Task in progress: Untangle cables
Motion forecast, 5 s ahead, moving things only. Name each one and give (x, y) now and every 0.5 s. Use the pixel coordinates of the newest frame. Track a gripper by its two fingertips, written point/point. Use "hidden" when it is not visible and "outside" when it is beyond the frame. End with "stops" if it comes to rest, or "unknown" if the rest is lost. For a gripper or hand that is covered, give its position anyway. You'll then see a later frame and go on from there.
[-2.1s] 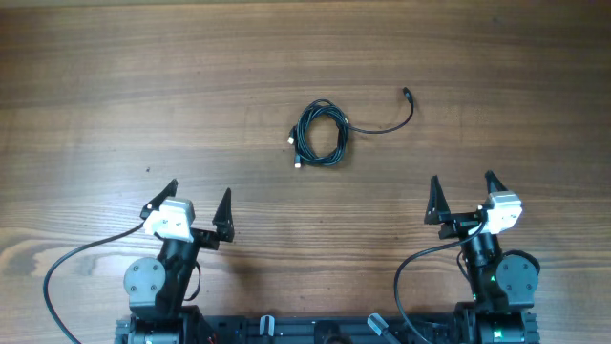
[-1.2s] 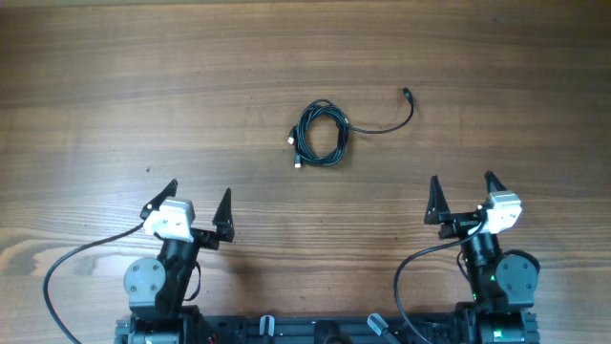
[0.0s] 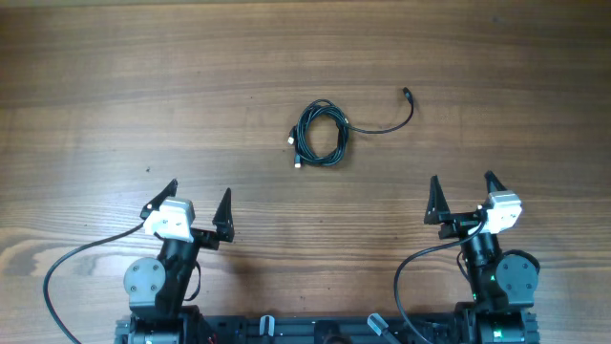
black cable bundle: (328, 132) (328, 132) (328, 132) (328, 132) (328, 132) (328, 132) (328, 132) (325, 129) (326, 124) (329, 119) (321, 109)
robot's left gripper: (177, 181)/(227, 189) (177, 181)/(227, 189) (177, 181)/(227, 189) (178, 179)/(227, 186) (219, 87)/(267, 97) (259, 92)/(292, 92) (290, 104)/(311, 101) (299, 114)/(311, 112) (297, 109)/(298, 109) (316, 83)/(316, 83) (323, 84)/(323, 84)
robot's right gripper: (434, 178)/(485, 173) (434, 178)/(485, 173) (434, 178)/(483, 173) (424, 160)/(473, 151) (423, 108)/(473, 101) (410, 101)/(451, 104) (410, 102)/(451, 106) (409, 102)/(450, 106) (403, 97)/(439, 101) (353, 93)/(376, 97) (337, 89)/(353, 94)

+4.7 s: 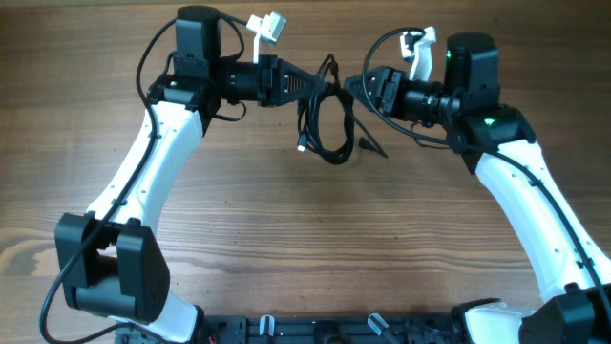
black cable bundle: (329, 117) (316, 104) (312, 103) (311, 111) (318, 143) (312, 139) (305, 126) (302, 122) (280, 110) (295, 129) (298, 102)
robot's left gripper: (322, 85)/(322, 85) (318, 73)/(318, 73) (294, 67)/(294, 66) (293, 82)/(293, 81) (249, 121)/(278, 88) (264, 123)/(282, 106) (292, 135)/(308, 128) (288, 128)/(290, 127) (259, 119)/(261, 118) (277, 134)/(279, 134) (265, 120)/(267, 118)
robot's right gripper: (346, 84)/(364, 91) (336, 103)/(353, 106) (341, 121)/(364, 113) (342, 101)/(346, 99) (342, 132)/(342, 132) (323, 121)/(323, 121) (316, 115)/(316, 115) (350, 127)/(350, 127) (328, 111)/(354, 100) (312, 126)/(330, 114) (349, 95)/(350, 94)

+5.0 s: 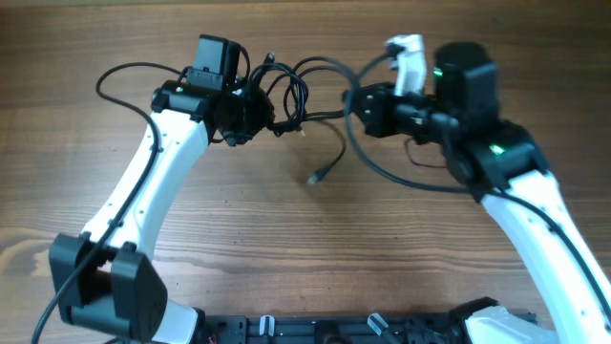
black cable bundle: (298, 102) (303, 117) (307, 128) (305, 125) (300, 122) (299, 111) (297, 101) (287, 99) (296, 101) (301, 105) (317, 135)
robot's left gripper: (265, 120)/(267, 118) (224, 130)/(226, 128) (288, 129)/(290, 129) (284, 128)/(286, 128) (274, 126)/(276, 125) (251, 128)/(253, 127) (275, 117)/(276, 115) (280, 129)/(281, 126) (294, 136)/(295, 134) (289, 103)/(290, 100) (237, 139)/(256, 123)
robot's right gripper: (349, 95)/(350, 94) (421, 100)/(425, 102) (348, 100)/(365, 90) (345, 107)/(360, 99) (328, 114)/(337, 110) (388, 99)/(390, 100) (333, 111)/(349, 112) (303, 109)/(319, 111) (308, 111)/(313, 111) (319, 103)/(320, 104) (325, 129)/(326, 129)

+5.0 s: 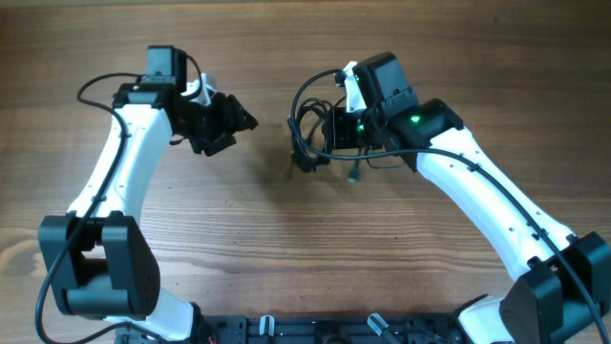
black cable bundle: (317, 135) (332, 142) (346, 149) (355, 154) (355, 154) (348, 149) (331, 138) (319, 131) (311, 131) (314, 134) (324, 133)
robot's left gripper: (237, 139)/(256, 123) (254, 140)/(273, 128) (255, 139)/(272, 128) (321, 158)/(340, 155) (362, 168)/(379, 178) (358, 157)/(372, 168) (359, 165)/(359, 165) (315, 103)/(315, 103) (312, 104)/(313, 104) (314, 102)/(314, 102) (231, 144)/(231, 144)
robot's right gripper: (325, 129)/(326, 129) (322, 121)/(323, 122) (323, 110)/(344, 121) (432, 91)/(456, 113) (437, 96)/(461, 117) (437, 96)/(461, 117) (435, 97)/(459, 115) (337, 94)/(353, 92) (316, 94)/(326, 96) (345, 117)/(346, 117) (379, 106)/(380, 107)

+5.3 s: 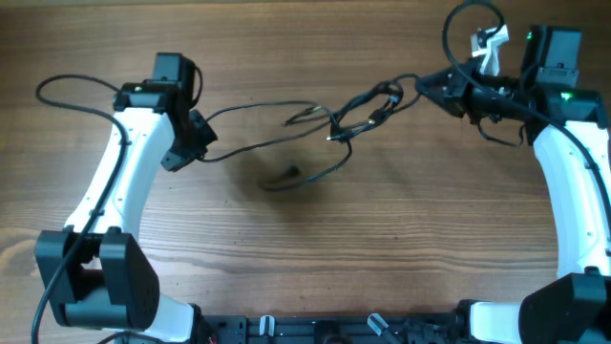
black cable bundle: (327, 128) (303, 153) (301, 152) (300, 146) (299, 142) (297, 145) (304, 151) (307, 154) (307, 154) (317, 141) (321, 140)
robot's left gripper: (194, 155)/(194, 155) (224, 135)/(244, 124) (260, 131)/(295, 124) (289, 146)/(305, 142) (280, 137)/(285, 135) (276, 152)/(276, 152) (294, 123)/(294, 123) (268, 133)/(281, 127) (280, 154)/(293, 149) (298, 126)/(299, 126) (294, 119)/(295, 119)
robot's right gripper: (419, 86)/(419, 86) (362, 115)/(362, 116) (358, 85)/(385, 94) (386, 82)/(414, 94) (386, 81)/(414, 93) (386, 80)/(414, 92) (352, 85)/(378, 91) (354, 88)/(381, 96) (354, 89)/(382, 96) (327, 93)/(352, 96) (303, 103)/(322, 110)

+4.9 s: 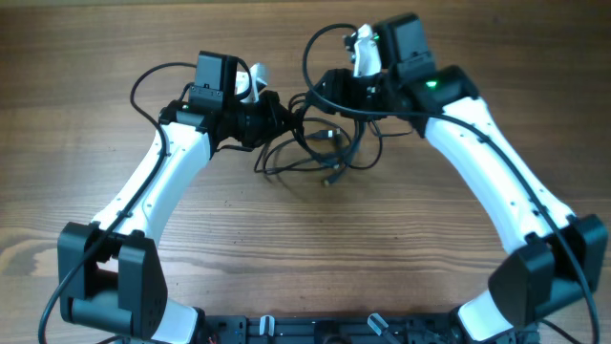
black cable bundle: (323, 141) (315, 137) (322, 132) (334, 128) (325, 124) (304, 115) (295, 120) (285, 125) (281, 128) (284, 134) (313, 153)
robot's left gripper: (299, 122)/(299, 122) (295, 118)/(295, 118) (302, 125)/(302, 124) (300, 132)/(300, 132) (309, 107)/(309, 107) (290, 88)/(290, 88) (284, 86)/(284, 86) (276, 90)/(276, 90) (274, 90)/(274, 89) (246, 148)/(260, 108) (249, 135)/(290, 110)
robot's right gripper: (307, 98)/(327, 103) (292, 91)/(309, 101) (310, 95)/(311, 95) (406, 71)/(406, 71) (407, 61)/(432, 72) (341, 83)/(365, 88) (327, 94)/(347, 97) (316, 86)/(333, 101) (305, 97)/(310, 102) (324, 127)/(324, 128) (332, 51)/(332, 51)

